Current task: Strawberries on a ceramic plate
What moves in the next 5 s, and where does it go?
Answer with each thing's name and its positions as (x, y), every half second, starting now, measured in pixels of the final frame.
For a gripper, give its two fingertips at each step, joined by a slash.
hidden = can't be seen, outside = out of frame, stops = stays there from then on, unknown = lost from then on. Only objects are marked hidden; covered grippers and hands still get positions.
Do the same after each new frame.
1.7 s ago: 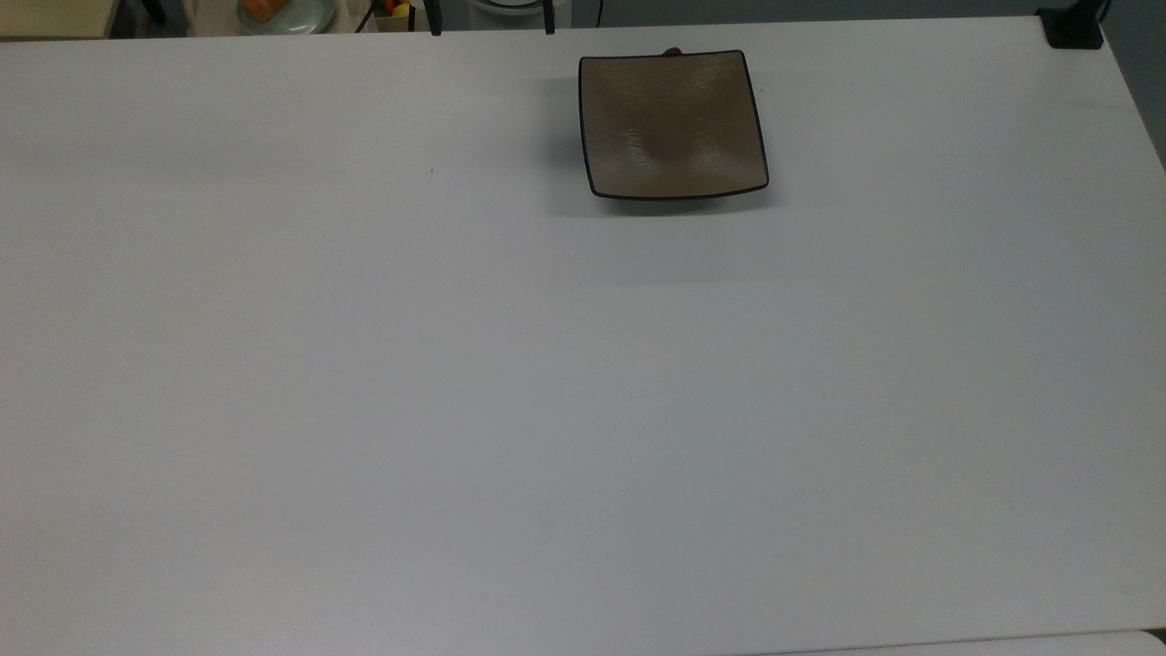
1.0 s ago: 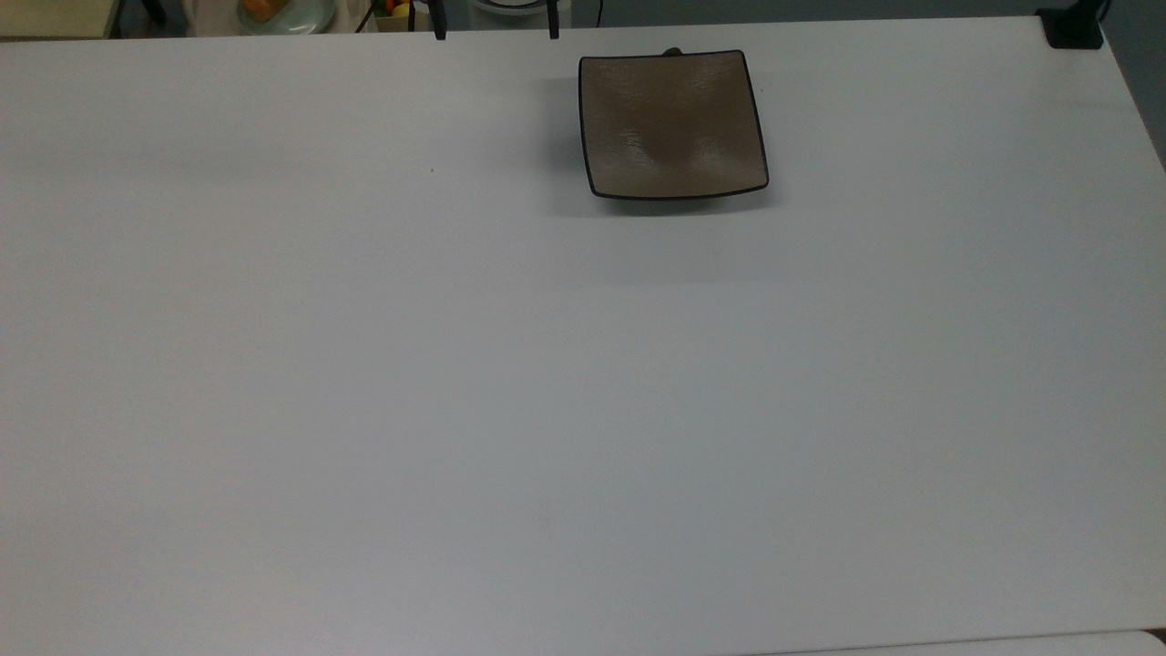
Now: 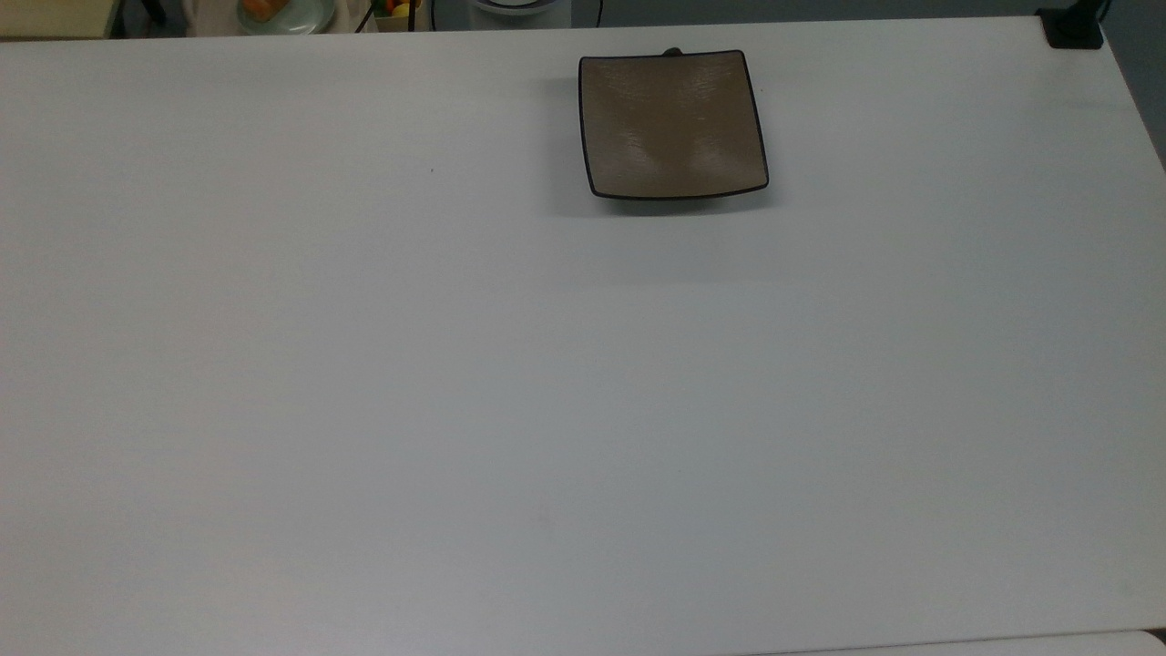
gripper: outside outside outside outside outside (637, 23)/(696, 3) (660, 40)/(717, 22) (659, 43)/(714, 27) (658, 51)/(708, 37) (662, 54)/(698, 43) (662, 56)/(692, 46)

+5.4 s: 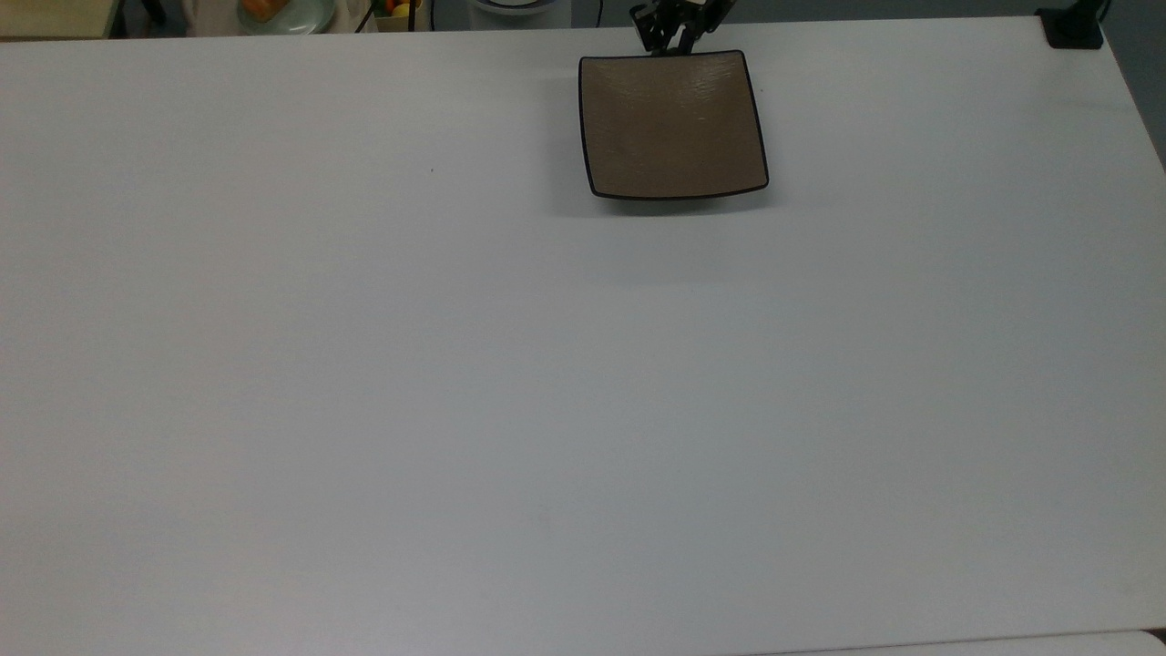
red strawberry: (672, 60) (672, 58) (674, 31) (692, 1) (687, 14) (674, 55) (671, 107) (669, 135) stops
gripper: (665, 55)/(689, 48) (667, 55)/(687, 49) (666, 21)/(685, 14) outside outside (666, 50)/(690, 42) (660, 100)/(684, 93) (660, 129)/(682, 122) (644, 132)/(703, 114) (608, 103)/(695, 87) (494, 33)/(596, 26)

